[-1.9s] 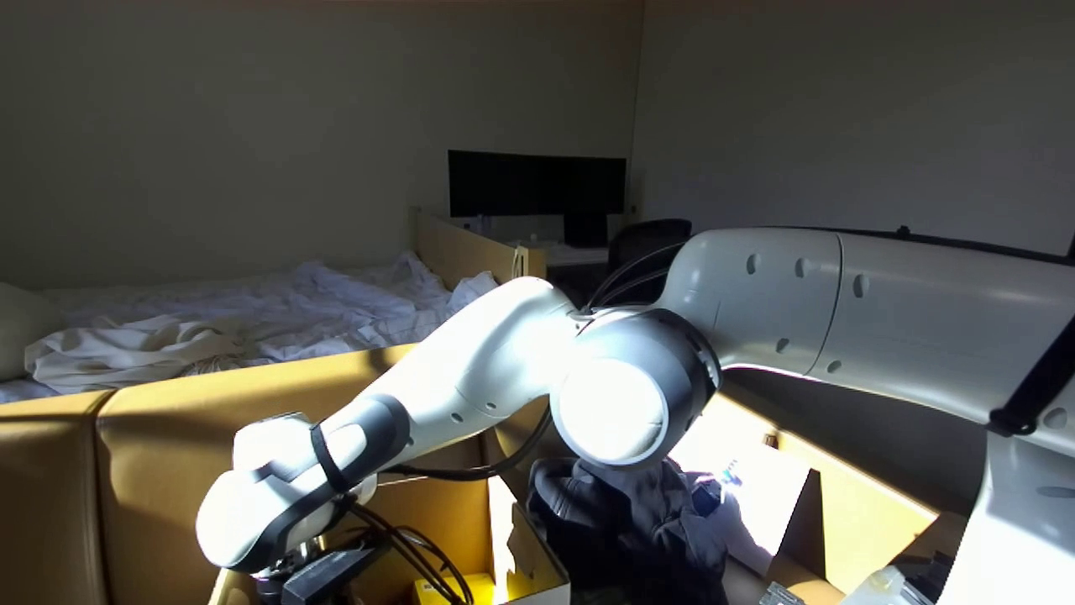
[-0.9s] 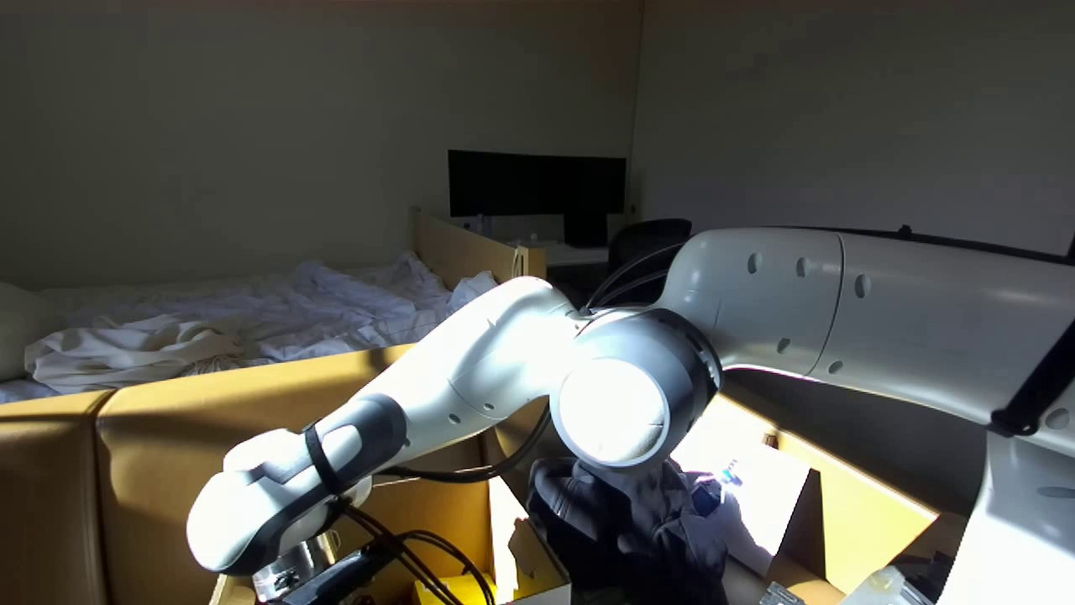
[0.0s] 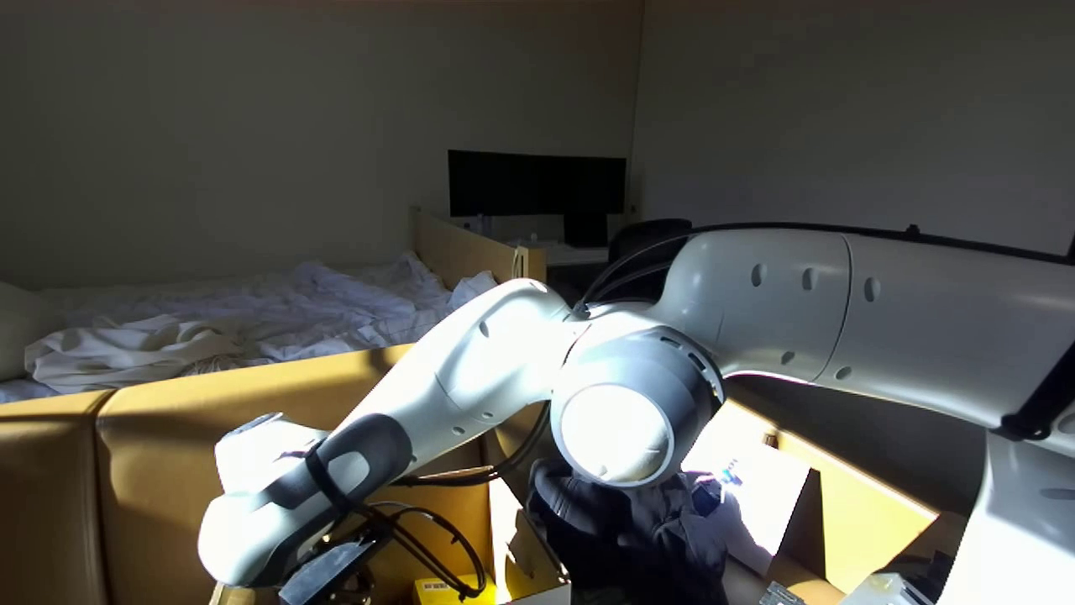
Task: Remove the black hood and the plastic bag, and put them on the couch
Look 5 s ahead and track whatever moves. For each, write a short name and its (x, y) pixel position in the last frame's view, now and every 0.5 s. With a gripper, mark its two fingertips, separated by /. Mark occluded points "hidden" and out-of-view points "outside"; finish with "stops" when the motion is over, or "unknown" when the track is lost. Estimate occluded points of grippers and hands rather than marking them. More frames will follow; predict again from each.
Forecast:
gripper: outside (335, 589)/outside (342, 583)/outside (347, 597)/outside (351, 596)/outside (376, 584)/outside (376, 598)/outside outside outside (317, 598)/(315, 599) (320, 562)/(296, 572)

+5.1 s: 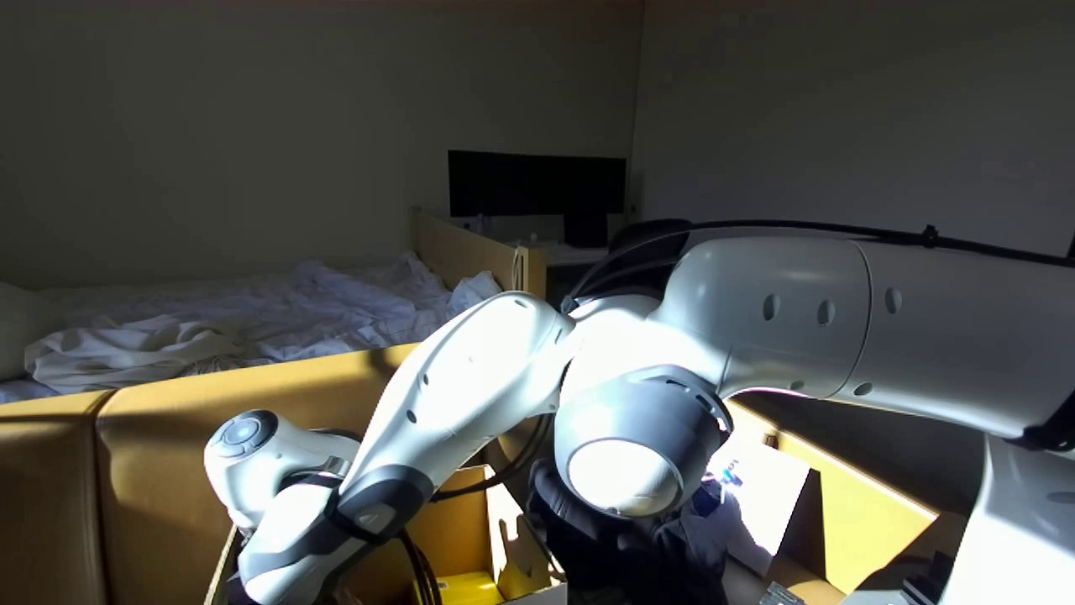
gripper: (322, 559)/(290, 572) (331, 549)/(273, 572) outside outside (348, 603)/outside (369, 593)/outside (384, 598)/outside outside outside outside outside

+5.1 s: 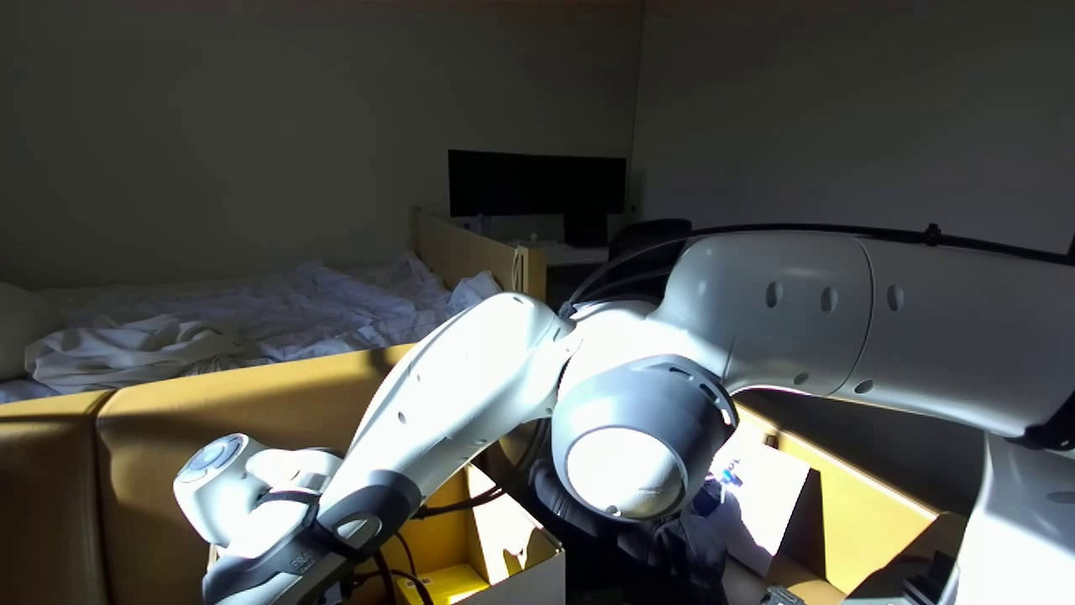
gripper: outside (367, 602)/outside outside outside outside outside outside (260, 569)/(259, 569) (228, 496)/(227, 496) (246, 462)/(246, 462) (286, 391)/(286, 391)

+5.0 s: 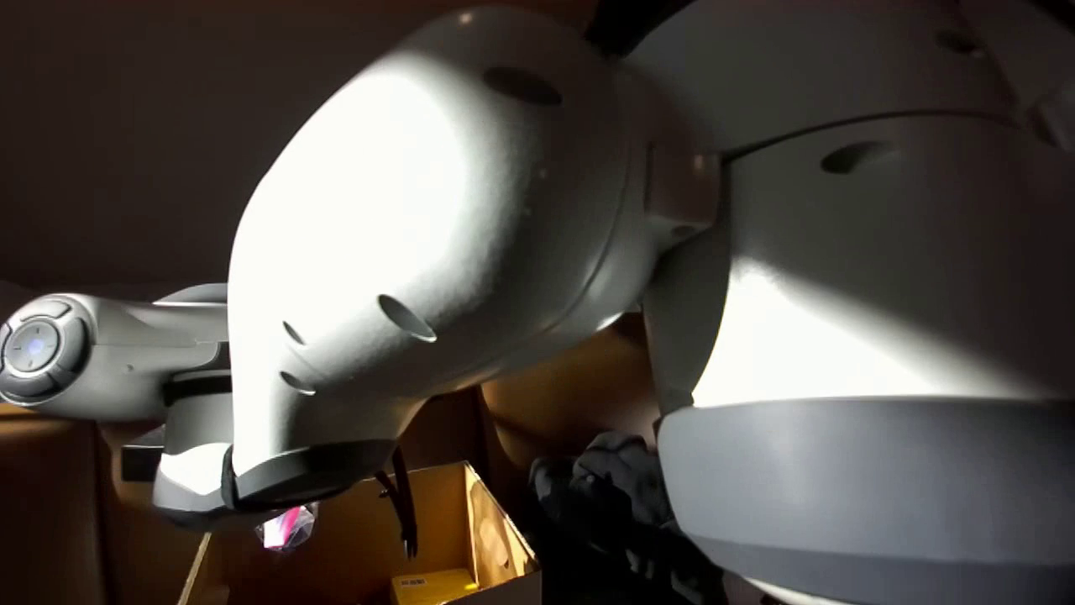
clear plastic bag: (292, 514) (420, 368) (521, 361) (620, 364) (690, 372) (683, 391) (679, 411) (697, 430) (714, 449) (726, 462) (726, 462)
gripper: (286, 391)/(286, 391) (415, 268)/(414, 268) (527, 218)/(526, 218) (655, 238)/(654, 238) (702, 277)/(701, 277) (680, 336)/(680, 336) (663, 365)/(663, 365) (613, 360)/(609, 359) (592, 340)/(566, 333) (592, 343)/(543, 329) (622, 326)/(569, 324)

